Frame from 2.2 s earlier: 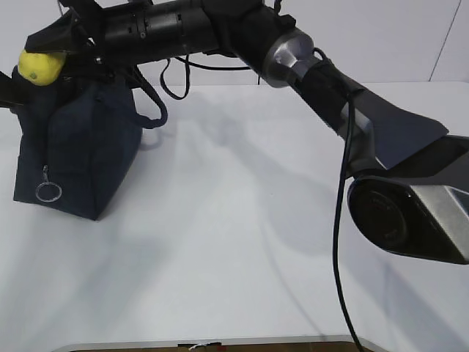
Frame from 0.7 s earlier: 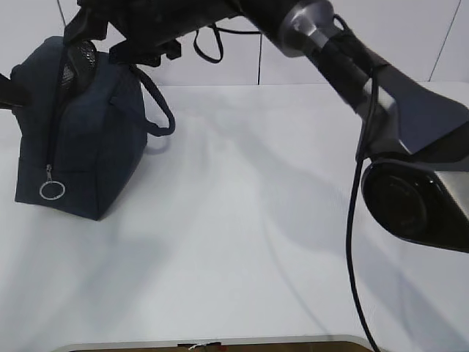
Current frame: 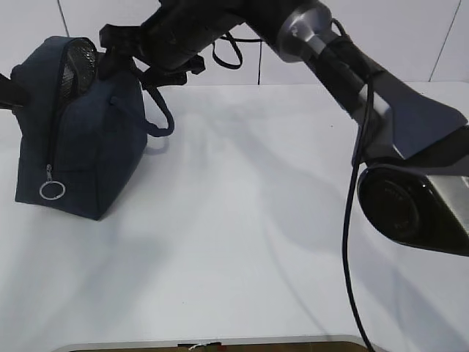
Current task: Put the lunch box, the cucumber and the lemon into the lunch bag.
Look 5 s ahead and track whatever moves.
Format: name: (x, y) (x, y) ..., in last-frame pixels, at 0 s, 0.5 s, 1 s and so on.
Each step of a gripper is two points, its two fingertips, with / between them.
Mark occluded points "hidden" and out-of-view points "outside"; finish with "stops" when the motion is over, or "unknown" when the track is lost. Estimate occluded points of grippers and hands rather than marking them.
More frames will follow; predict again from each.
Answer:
navy lunch bag: (79, 130) (79, 130) (86, 130) (92, 130) (116, 126) (145, 121) (196, 124) (229, 135) (235, 137) (232, 148) (230, 150)
robot's left gripper: (30, 102)/(31, 102) (30, 102)/(31, 102) (30, 102)/(31, 102) (43, 103)/(43, 103) (62, 105)/(62, 104) (95, 97)/(95, 97) (139, 94)/(139, 93) (191, 116)/(191, 116) (194, 127)/(195, 127) (194, 132)/(195, 131) (189, 142)/(199, 132)
robot's right gripper: (103, 76)/(141, 84) (108, 80)/(131, 86) (119, 93)/(123, 94) (150, 101)/(151, 101) (162, 79)/(163, 79) (171, 54)/(172, 54) (237, 53)/(238, 53) (271, 61)/(272, 61) (270, 62)/(272, 61) (254, 68)/(276, 56) (258, 18)/(287, 7)

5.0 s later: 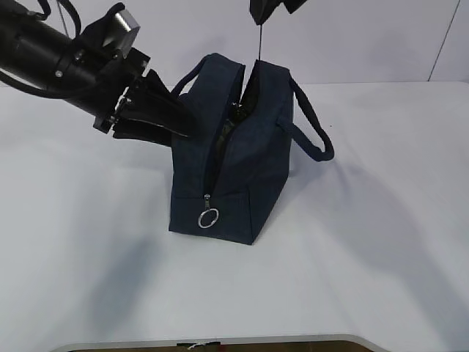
robot's left gripper: (189, 142)/(199, 132) (147, 131)/(162, 126) (63, 107)/(79, 109) (16, 92)/(33, 95) (9, 86)/(26, 89) stops
robot's right gripper: (258, 18)/(287, 7) (255, 26)/(287, 19) (261, 67)/(292, 61) (255, 99)/(285, 87) (271, 174)/(298, 158) (269, 198)/(294, 182) (241, 208)/(264, 191) (217, 236)/(238, 217) (206, 250)/(226, 230) (201, 245)/(221, 226) (192, 229)/(213, 212)

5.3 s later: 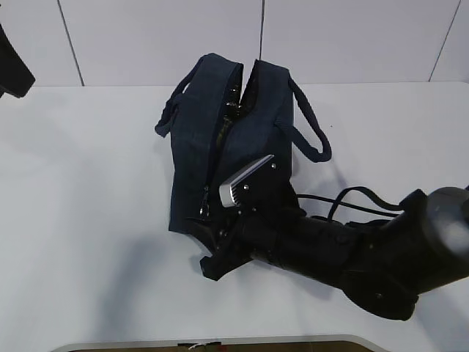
robot's left gripper: (10, 86)/(28, 87) (10, 86)/(28, 87) (10, 86)/(28, 87) (10, 86)/(28, 87) (10, 86)/(28, 87) (17, 84)/(35, 83) (26, 82)/(43, 80) stops
robot's right gripper: (192, 229)/(212, 211) (180, 229)/(200, 210) (183, 235)/(203, 217) (184, 228)/(204, 212) (190, 223)/(203, 213) (191, 223)/(203, 214) (191, 225)/(203, 215) (191, 225)/(203, 216) (199, 219)/(199, 219) (205, 221)/(205, 220) (217, 203)/(217, 203)

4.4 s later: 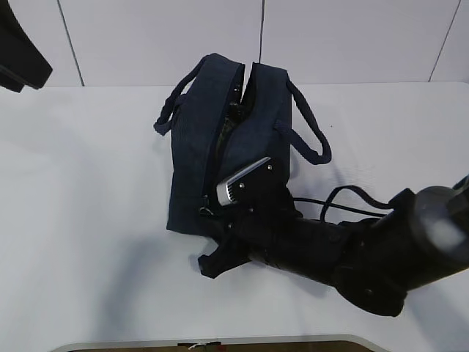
navy lunch bag: (230, 149) (229, 148) (232, 147) (233, 146) (229, 144) (226, 143) (227, 141) stops
robot's left gripper: (28, 81)/(46, 78) (28, 81)/(46, 78) (33, 86)/(50, 84) (60, 118)/(75, 119) (88, 124)/(109, 129) (107, 129)/(128, 135) (146, 139)/(165, 149) (162, 144)/(180, 154) (176, 154)/(193, 164) (189, 159)/(203, 168) (195, 161)/(196, 161)
robot's right gripper: (201, 223)/(202, 223) (215, 212)/(215, 212) (221, 192)/(221, 192) (231, 169)/(231, 169) (216, 147)/(217, 147) (218, 121)/(219, 121) (224, 115)/(225, 115) (223, 97)/(223, 97) (223, 101)/(224, 101) (223, 104)/(223, 104) (226, 107)/(227, 107)

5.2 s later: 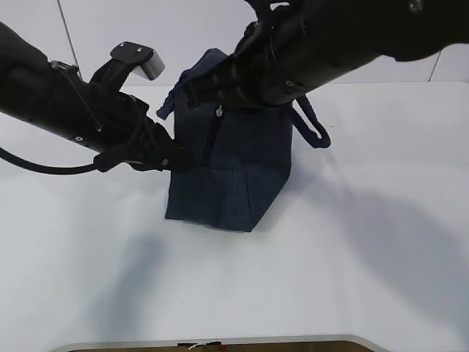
navy lunch bag: (230, 140) (231, 142) (232, 145) (233, 146) (234, 143) (233, 144) (232, 145) (231, 146) (229, 147) (227, 149) (226, 151)
robot's left gripper: (196, 162)/(196, 163) (198, 167)/(198, 167) (198, 169)/(199, 169) (198, 169)/(199, 169) (199, 168)/(200, 169) (198, 170)/(199, 170) (194, 179)/(195, 179) (195, 169)/(196, 170) (192, 181)/(192, 182) (189, 185)/(190, 185) (186, 169)/(193, 172)
robot's right gripper: (225, 103)/(226, 103) (238, 78)/(238, 78) (231, 64)/(231, 64) (234, 58)/(235, 57) (235, 44)/(236, 44) (238, 59)/(239, 59) (228, 84)/(229, 84) (217, 84)/(217, 83) (223, 72)/(223, 71) (225, 70)/(226, 70) (221, 82)/(222, 82)

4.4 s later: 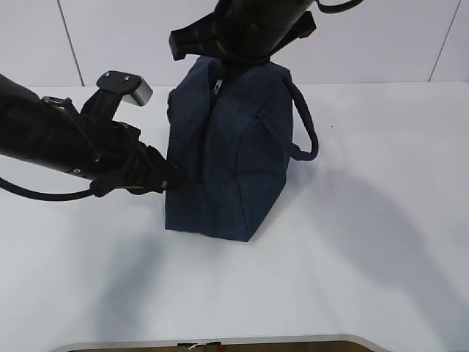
navy lunch bag: (227, 148) (226, 150) (225, 152) (224, 155) (225, 154) (226, 157) (227, 160) (228, 163) stops
robot's left gripper: (189, 185)/(190, 185) (188, 176)/(193, 179) (180, 152)/(197, 160) (189, 155)/(189, 155) (190, 158)/(190, 158) (191, 165)/(191, 165) (192, 168)/(192, 168) (192, 173)/(193, 173) (193, 176)/(194, 177) (181, 163)/(195, 166) (141, 119)/(158, 115)
robot's right gripper: (226, 68)/(226, 68) (224, 79)/(224, 79) (209, 93)/(210, 92) (208, 93)/(209, 93) (223, 76)/(223, 75) (236, 59)/(236, 59) (250, 48)/(251, 48) (258, 50)/(258, 50) (260, 47)/(261, 47) (256, 55)/(257, 55) (255, 59)/(255, 59)

